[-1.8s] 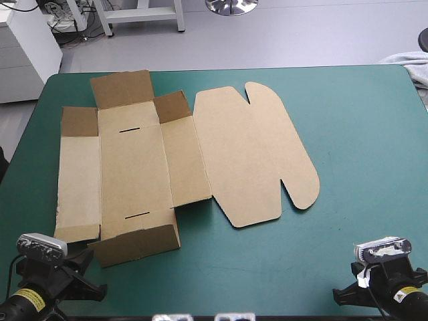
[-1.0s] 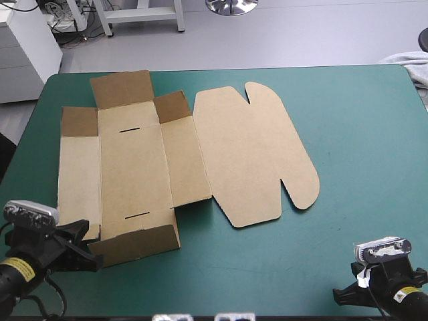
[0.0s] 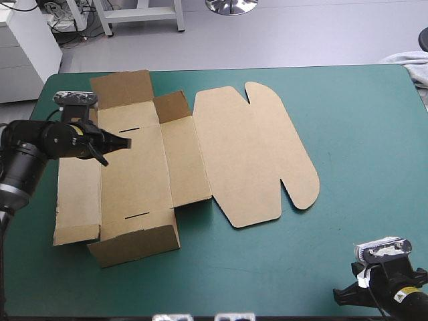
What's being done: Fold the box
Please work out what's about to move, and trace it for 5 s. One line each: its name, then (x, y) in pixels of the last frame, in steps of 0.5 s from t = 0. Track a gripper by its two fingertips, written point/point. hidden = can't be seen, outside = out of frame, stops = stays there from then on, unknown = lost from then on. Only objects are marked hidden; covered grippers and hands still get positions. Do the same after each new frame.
brown cardboard box: (181, 163) (181, 163) (181, 163) (181, 163) (181, 163) (183, 164) (189, 165) (195, 166) (214, 171) (231, 187) (237, 200)
left gripper: (96, 134)/(100, 137) (62, 135)/(56, 151) (53, 147)/(47, 169) (62, 174)/(49, 188) (76, 186)/(61, 196) (89, 184)/(77, 192) (95, 170)/(86, 174) (101, 156)/(95, 157) (118, 137)/(113, 138) (153, 122)/(150, 119) (186, 111)/(183, 107)

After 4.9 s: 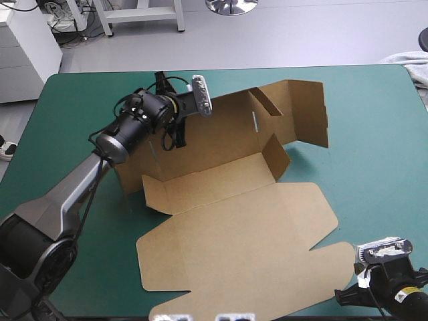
brown cardboard box: (235, 199) (248, 206) (261, 213) (269, 217) (269, 217) (269, 217) (266, 218) (263, 219) stops
left gripper: (183, 109)/(181, 105) (205, 124)/(203, 119) (226, 139)/(226, 133) (232, 150)/(231, 144) stops
right gripper: (354, 265)/(358, 263) (355, 264)/(359, 263) (356, 262)/(360, 261) (372, 203)/(375, 200) (358, 117)/(360, 114) (341, 108)/(343, 105) (337, 124)/(339, 121) (333, 140)/(336, 137) (328, 162)/(331, 158) (325, 176)/(327, 167) (320, 191)/(323, 177)

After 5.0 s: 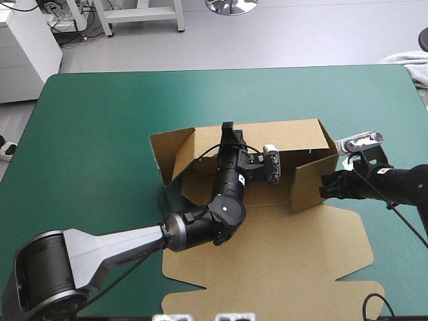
brown cardboard box: (262, 220) (264, 219) (265, 218) (265, 218) (265, 218) (267, 217) (270, 217) (278, 217) (278, 215) (276, 213) (275, 212)
left gripper: (233, 150)/(233, 144) (233, 149)/(232, 143) (232, 149)/(231, 143) (233, 150)/(233, 144) (234, 150)/(234, 143) (239, 157)/(241, 133) (247, 164)/(251, 125) (262, 173)/(267, 134) (243, 155)/(255, 124) (219, 134)/(239, 111) (179, 115)/(205, 101)
right gripper: (320, 192)/(322, 178) (320, 183)/(325, 174) (320, 175)/(328, 170) (311, 166)/(323, 165) (309, 159)/(321, 159) (313, 154)/(321, 155) (315, 153)/(322, 155) (319, 150)/(325, 152) (319, 147)/(325, 149) (320, 144)/(325, 146) (320, 140)/(325, 142)

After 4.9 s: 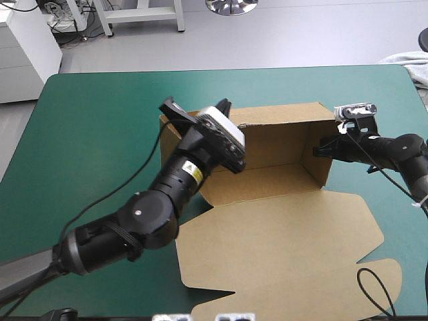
brown cardboard box: (275, 212) (274, 212) (272, 215) (270, 221) (246, 223) (249, 224) (247, 225) (246, 225) (246, 225) (246, 224) (244, 216)
left gripper: (201, 118)/(227, 101) (120, 105)/(146, 99) (63, 99)/(88, 99) (44, 102)/(67, 102) (54, 119)/(75, 119) (55, 118)/(76, 118) (55, 118)/(76, 118) (59, 125)/(79, 126) (64, 129)/(83, 131) (68, 132)/(87, 134) (67, 127)/(83, 129)
right gripper: (320, 142)/(326, 144) (317, 134)/(323, 136) (314, 136)/(320, 137) (310, 152)/(316, 152) (296, 152)/(302, 151) (286, 147)/(292, 146) (288, 116)/(308, 116) (290, 102)/(312, 103) (286, 127)/(306, 126) (281, 157)/(297, 154) (279, 153)/(286, 151)

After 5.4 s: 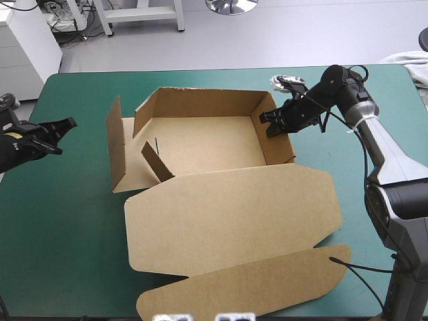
brown cardboard box: (229, 200) (209, 178) (207, 174) (207, 184) (206, 183) (203, 187) (200, 190) (200, 196) (200, 205) (207, 217) (210, 227)
left gripper: (71, 120)/(75, 123) (87, 119)/(89, 123) (98, 114)/(100, 118) (114, 117)/(115, 121) (121, 120)/(122, 124) (124, 126)/(125, 130) (125, 133)/(125, 138) (127, 138)/(126, 142) (131, 142)/(126, 145) (143, 154)/(137, 155) (153, 166)/(147, 166)
right gripper: (267, 135)/(274, 133) (260, 103)/(266, 102) (258, 100)/(264, 99) (248, 104)/(254, 102) (245, 103)/(252, 101) (239, 106)/(245, 105) (233, 111)/(239, 110) (235, 119)/(241, 117) (241, 130)/(247, 128) (252, 145)/(258, 144) (258, 161)/(264, 160)

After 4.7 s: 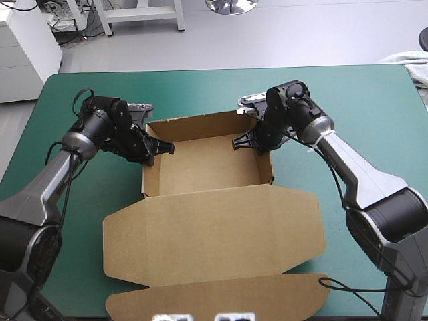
brown cardboard box: (213, 223) (209, 229) (209, 229) (209, 228) (209, 228) (209, 228) (209, 228) (209, 228) (209, 228) (221, 228) (264, 211)
left gripper: (152, 163)/(146, 163) (153, 168)/(148, 168) (162, 166)/(144, 165) (169, 162)/(142, 160) (166, 146)/(139, 145) (145, 114)/(122, 115) (105, 113)/(92, 119) (94, 167)/(80, 173) (85, 217)/(70, 222) (79, 212)/(63, 217) (76, 210)/(58, 214)
right gripper: (259, 154)/(265, 152) (258, 167)/(264, 166) (254, 167)/(269, 163) (252, 162)/(274, 157) (255, 142)/(277, 137) (259, 113)/(280, 110) (260, 112)/(281, 110) (254, 130)/(276, 126) (249, 148)/(271, 143) (261, 157)/(272, 154) (311, 145)/(316, 143)

